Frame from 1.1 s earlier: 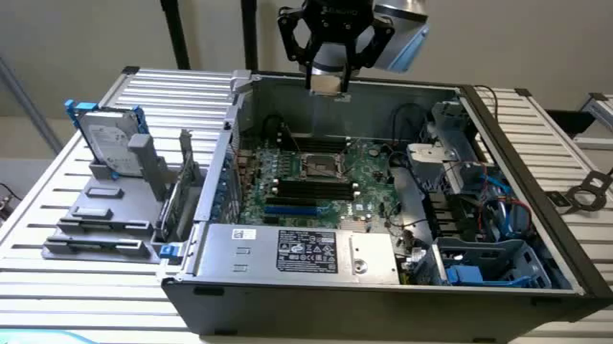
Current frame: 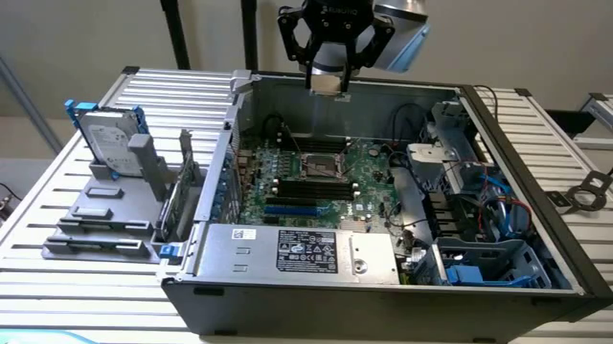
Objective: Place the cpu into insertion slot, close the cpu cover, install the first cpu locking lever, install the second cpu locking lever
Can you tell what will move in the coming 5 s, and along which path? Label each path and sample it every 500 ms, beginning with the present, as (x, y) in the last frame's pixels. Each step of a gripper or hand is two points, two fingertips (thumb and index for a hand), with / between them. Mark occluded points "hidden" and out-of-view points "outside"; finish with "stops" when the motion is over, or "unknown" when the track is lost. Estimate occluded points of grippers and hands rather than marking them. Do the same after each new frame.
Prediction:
silver square CPU: (326, 85) (329, 87) (332, 89) (336, 90) (339, 92) (340, 97) (340, 101) (340, 105) (339, 110) (339, 113) (339, 115)
human hand: outside outside outside outside outside (11, 75)/(9, 80) (52, 78)/(47, 85) (108, 75)/(103, 84) (122, 38)/(127, 47) outside outside
gripper: (339, 90)/(309, 88) (341, 92)/(312, 89) (343, 90)/(315, 88) (349, 93)/(322, 90) (352, 98)/(325, 95) (352, 103)/(326, 100) (352, 108)/(326, 104) (352, 113)/(326, 107) (352, 118)/(327, 111) (351, 122)/(328, 115) (351, 126)/(328, 117)

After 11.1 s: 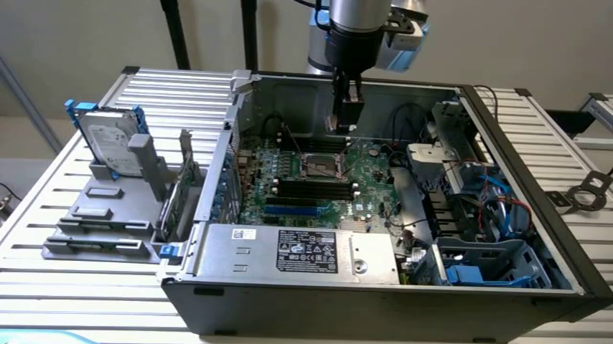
silver square CPU: (339, 122) (336, 124) (334, 126) (332, 129) (330, 132) (329, 136) (327, 140) (326, 144) (325, 148) (325, 151) (324, 154)
gripper: (341, 135)/(338, 118) (338, 136)/(336, 119) (333, 137)/(331, 120) (331, 141)/(330, 124) (329, 145)/(328, 128) (328, 149)/(327, 132) (327, 152)/(327, 136) (327, 156)/(327, 139) (327, 160)/(326, 143) (326, 163)/(326, 147) (325, 167)/(325, 150)

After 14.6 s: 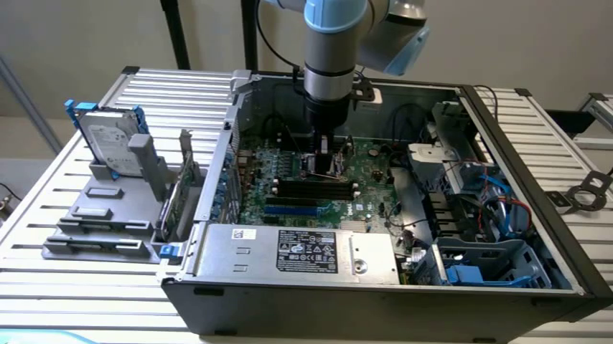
gripper: (321, 178)/(321, 159) (321, 177)/(321, 159) (321, 177)/(321, 159) (321, 177)/(321, 159) (321, 176)/(321, 157) (322, 171)/(322, 152) (323, 161)/(323, 149) (324, 152)/(324, 145) (319, 149)/(319, 149) (308, 150)/(308, 150) (300, 150)/(300, 150)

